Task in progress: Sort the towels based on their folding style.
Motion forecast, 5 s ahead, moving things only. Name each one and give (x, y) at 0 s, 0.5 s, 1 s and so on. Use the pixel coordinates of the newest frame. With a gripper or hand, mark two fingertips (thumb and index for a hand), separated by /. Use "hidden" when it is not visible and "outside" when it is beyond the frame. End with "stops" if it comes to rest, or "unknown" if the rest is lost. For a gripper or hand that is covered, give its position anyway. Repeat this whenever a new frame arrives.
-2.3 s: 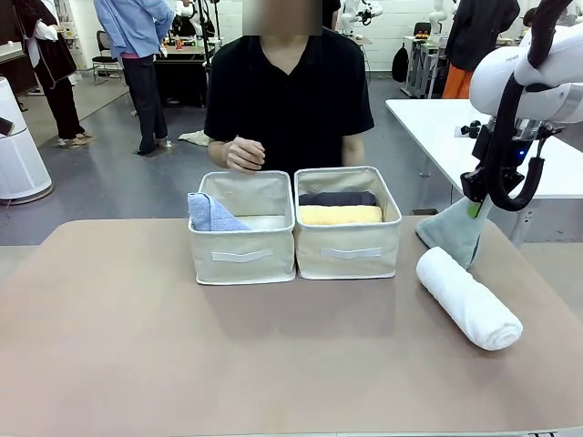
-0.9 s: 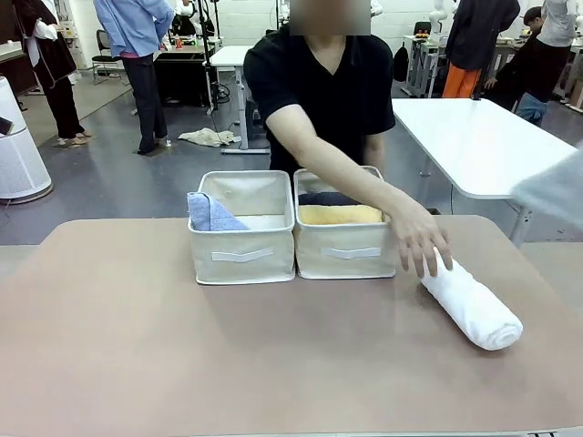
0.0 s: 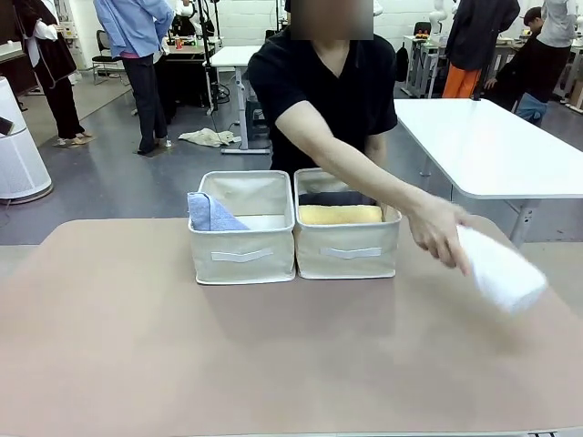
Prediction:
green triangle-folded towel: hidden hidden hidden (564, 188) (537, 196) (510, 204) (420, 170) (330, 137) (289, 147) (266, 165) (266, 165)
white rolled towel: (494, 264) (414, 155) (349, 163) (344, 201) (343, 206) stops
human hand: (472, 223)/(467, 274) (383, 141)/(406, 173) (335, 157)/(359, 169) (333, 176)/(354, 190) (320, 153)/(332, 163) (308, 129)/(311, 136) outside outside outside outside outside
robot's right gripper: outside outside outside outside (549, 164)/(542, 168) (550, 165)/(542, 168) (513, 138)/(507, 143) (372, 81)/(370, 86) (308, 115)/(307, 119) (292, 134)/(291, 138) (292, 131)/(292, 135)

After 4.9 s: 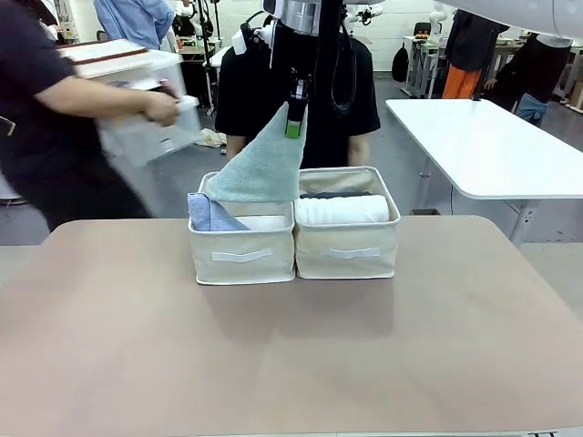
green triangle-folded towel: (266, 165) (264, 163) (256, 164) (250, 178) (255, 187) (259, 195) (261, 200) (261, 203) (261, 207) stops
robot's right gripper: (292, 131)/(292, 136) (290, 128)/(289, 132) (283, 136)/(282, 140) (276, 149)/(275, 152) (275, 166)/(274, 169) (279, 172)/(279, 175) (283, 172)/(283, 175) (280, 185)/(280, 188) (274, 196)/(275, 199) stops

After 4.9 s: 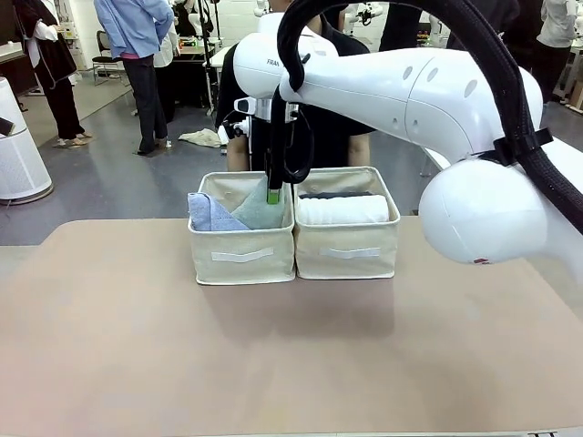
robot's right gripper: (272, 199)/(272, 203) (271, 200)/(272, 203) (271, 198)/(272, 204) (269, 192)/(272, 205) (268, 192)/(271, 206) (268, 188)/(271, 202) (270, 161)/(272, 177) (273, 150)/(275, 166) (332, 56)/(322, 67) (429, 1)/(418, 5) (524, 73)/(519, 86)

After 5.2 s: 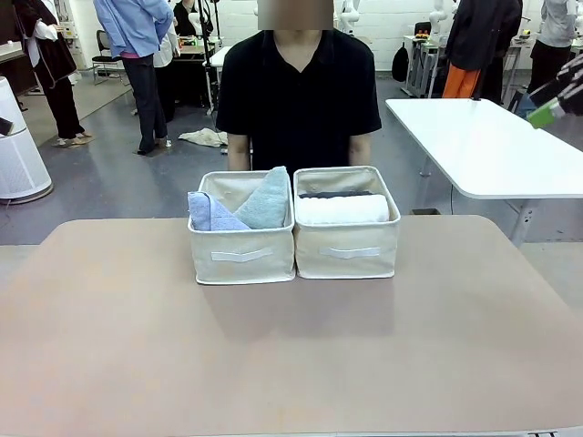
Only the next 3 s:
robot's right gripper: (535, 105)/(531, 124) (537, 108)/(533, 130) (540, 103)/(537, 122) (581, 79)/outside stops

